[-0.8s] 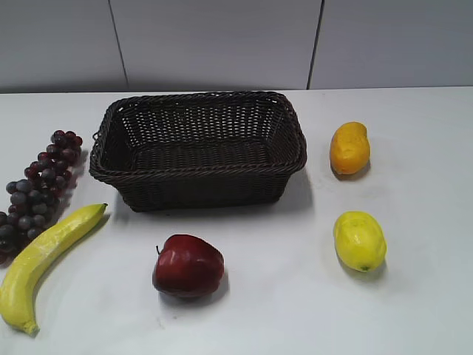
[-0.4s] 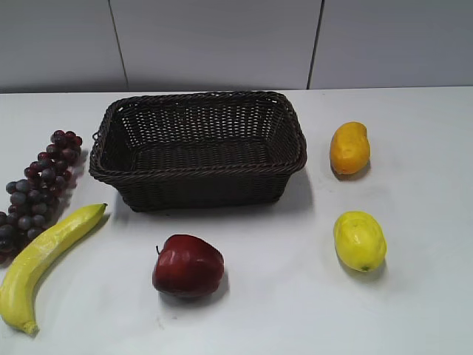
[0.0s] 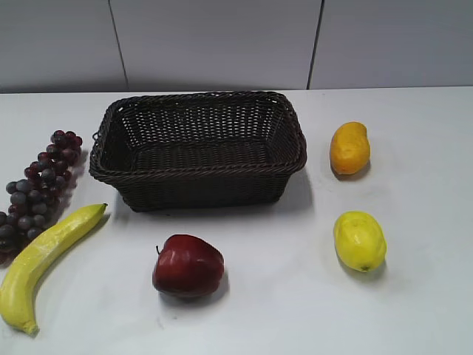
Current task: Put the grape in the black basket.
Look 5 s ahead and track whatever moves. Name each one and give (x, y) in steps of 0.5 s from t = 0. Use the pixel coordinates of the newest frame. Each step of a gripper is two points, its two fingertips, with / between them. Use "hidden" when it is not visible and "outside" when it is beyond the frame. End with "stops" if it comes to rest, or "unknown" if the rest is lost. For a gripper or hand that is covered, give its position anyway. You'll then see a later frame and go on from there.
bunch of dark purple grapes: (37, 194) (37, 194) (37, 194) (37, 194) (37, 194) (36, 173) (13, 78) (91, 15) (174, 101) (190, 127) (201, 145)
robot's left gripper: outside outside outside (7, 174)/(51, 179) (27, 186)/(64, 191) (34, 177)/(45, 179) outside outside (177, 72)/(186, 79) (172, 77)/(204, 101) (88, 15)/(133, 36)

